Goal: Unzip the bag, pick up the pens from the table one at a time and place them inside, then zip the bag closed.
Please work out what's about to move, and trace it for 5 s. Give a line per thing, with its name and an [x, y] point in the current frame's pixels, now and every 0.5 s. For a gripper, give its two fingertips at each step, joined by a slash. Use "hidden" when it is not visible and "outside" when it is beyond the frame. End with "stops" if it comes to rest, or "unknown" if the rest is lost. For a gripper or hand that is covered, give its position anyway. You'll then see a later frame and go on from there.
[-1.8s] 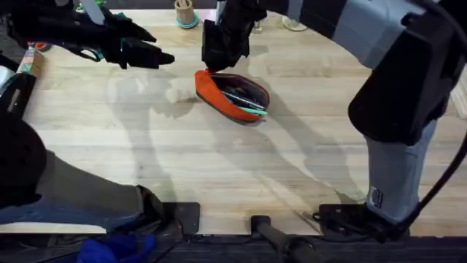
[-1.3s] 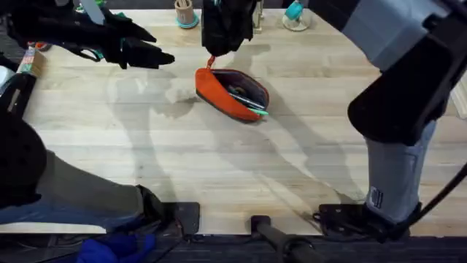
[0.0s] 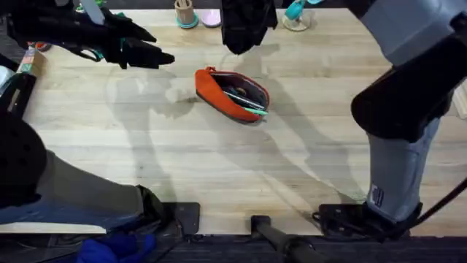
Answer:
robot's right gripper: [238, 49]/[238, 49] [219, 47]/[256, 48] [211, 47]/[249, 47] [203, 43]/[242, 45] [194, 39]/[234, 42] [191, 51]/[227, 55] [187, 59]/[222, 63] [186, 62]/[221, 67] [193, 67]/[218, 70] [204, 68]/[206, 68] [206, 67]/[206, 67]

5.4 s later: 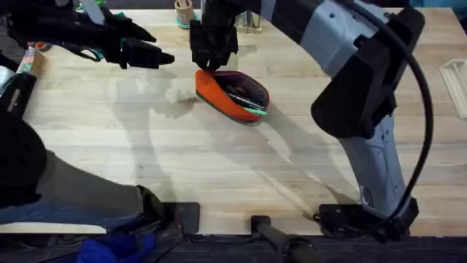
robot's left gripper: [156, 39]/[172, 54] [156, 39]/[172, 54] [156, 39]/[172, 54] [156, 39]/[172, 54] [156, 38]/[173, 53] [170, 44]/[181, 54] [194, 52]/[201, 65] [200, 63]/[206, 80] [205, 63]/[210, 82] [208, 67]/[210, 78] [209, 72]/[209, 72]

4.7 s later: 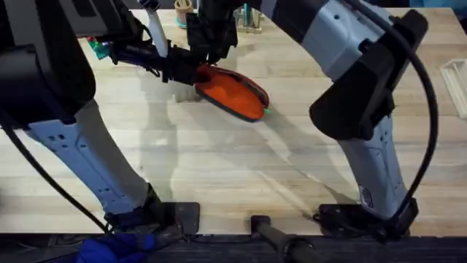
robot's right gripper: [207, 59]/[207, 59] [207, 59]/[207, 59] [209, 60]/[209, 60] [213, 62]/[213, 62] [226, 66]/[226, 66] [232, 69]/[232, 69] [237, 70]/[237, 70] [244, 73]/[244, 73] [245, 72]/[245, 72] [246, 72]/[246, 71] [258, 78]/[258, 78]

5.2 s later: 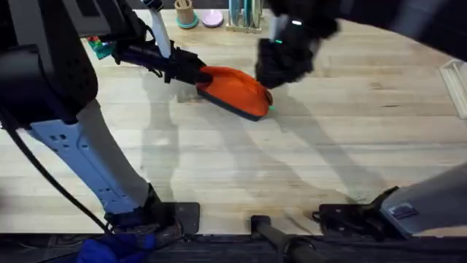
robot's right gripper: [269, 83]/[269, 83] [288, 104]/[288, 104] [287, 103]/[287, 103] [293, 101]/[293, 101] [300, 105]/[303, 105] [288, 99]/[328, 92] [291, 87]/[330, 70] [279, 83]/[314, 62] [262, 96]/[290, 79] [260, 96]/[281, 83] [262, 98]/[276, 90]

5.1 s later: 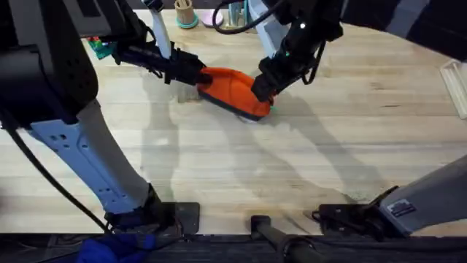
robot's left gripper: [212, 75]/[212, 75] [212, 75]/[212, 75] [212, 75]/[212, 75] [212, 75]/[212, 75] [212, 75]/[212, 75] [212, 75]/[212, 75] [212, 75]/[212, 75] [212, 75]/[212, 75] [210, 70]/[212, 80] [207, 67]/[212, 85] [204, 62]/[209, 81]
robot's right gripper: [263, 98]/[274, 91] [269, 94]/[269, 94] [272, 95]/[272, 95] [277, 95]/[277, 95] [283, 105]/[284, 105] [288, 104]/[288, 104] [290, 104]/[290, 104] [286, 106]/[317, 96] [297, 101]/[330, 89] [303, 103]/[337, 90] [303, 104]/[338, 92]

